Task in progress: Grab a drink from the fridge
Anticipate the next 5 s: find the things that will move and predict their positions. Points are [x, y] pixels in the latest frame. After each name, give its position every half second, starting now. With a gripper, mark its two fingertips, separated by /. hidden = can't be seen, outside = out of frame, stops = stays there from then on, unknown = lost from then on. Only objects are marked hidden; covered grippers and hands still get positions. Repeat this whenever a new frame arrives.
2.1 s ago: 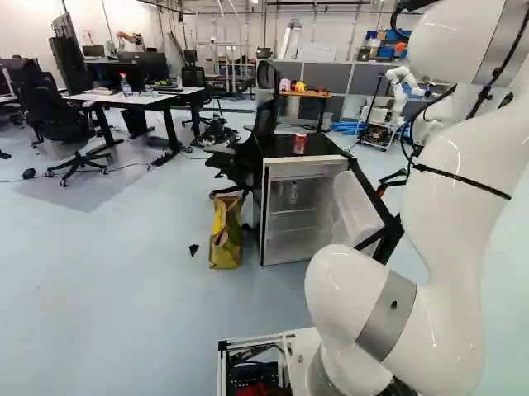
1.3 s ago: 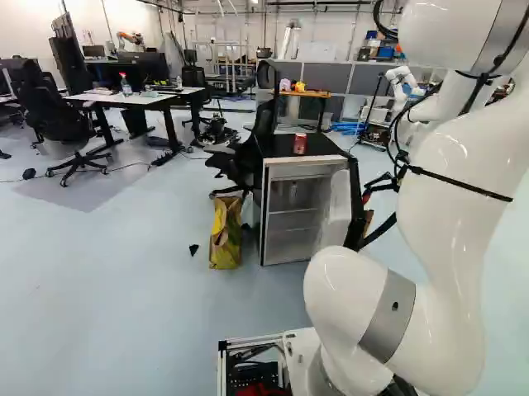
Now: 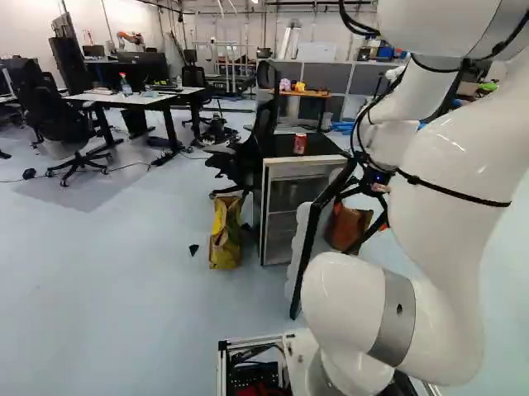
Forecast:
black mini fridge door: [319, 235] [315, 233] [312, 232] [311, 230] [310, 228] [309, 225] [309, 223] [308, 221] stops
robot's right gripper: [337, 214]/[376, 230] [328, 212]/[367, 224] [322, 209]/[359, 216] [315, 205]/[351, 208] [308, 199]/[342, 202] [302, 195]/[334, 196] [297, 191]/[329, 192] [294, 189]/[325, 189] [293, 187]/[323, 187] stops

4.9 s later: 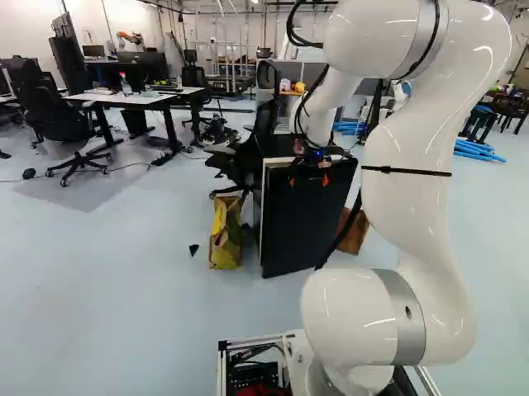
robot's right gripper: [292, 185]/[322, 185] [292, 183]/[321, 183] [291, 181]/[321, 181] [291, 179]/[320, 179] [291, 177]/[320, 177] [291, 178]/[320, 178] [293, 182]/[323, 182] [293, 178]/[324, 178] [294, 167]/[325, 168] [294, 150]/[325, 151] [293, 141]/[324, 141]

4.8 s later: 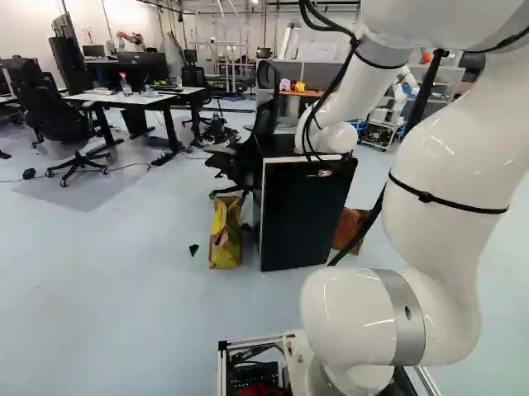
robot's right gripper: [293, 144]/[324, 144] [293, 139]/[323, 139] [291, 138]/[321, 138] [289, 141]/[317, 141] [289, 141]/[316, 142] [288, 142]/[315, 144] [292, 142]/[310, 143] [296, 139]/[306, 140] [297, 133]/[307, 133] stops

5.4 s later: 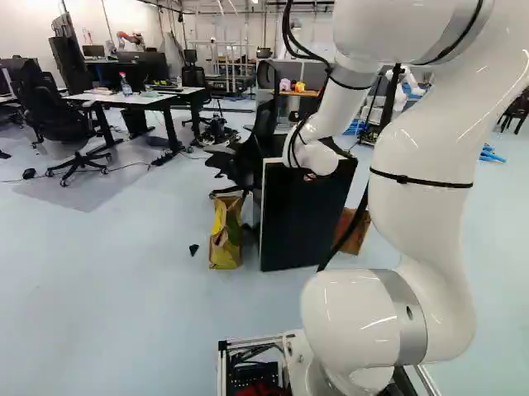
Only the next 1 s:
robot's right gripper: [292, 138]/[303, 138] [288, 146]/[300, 147] [285, 159]/[298, 159]

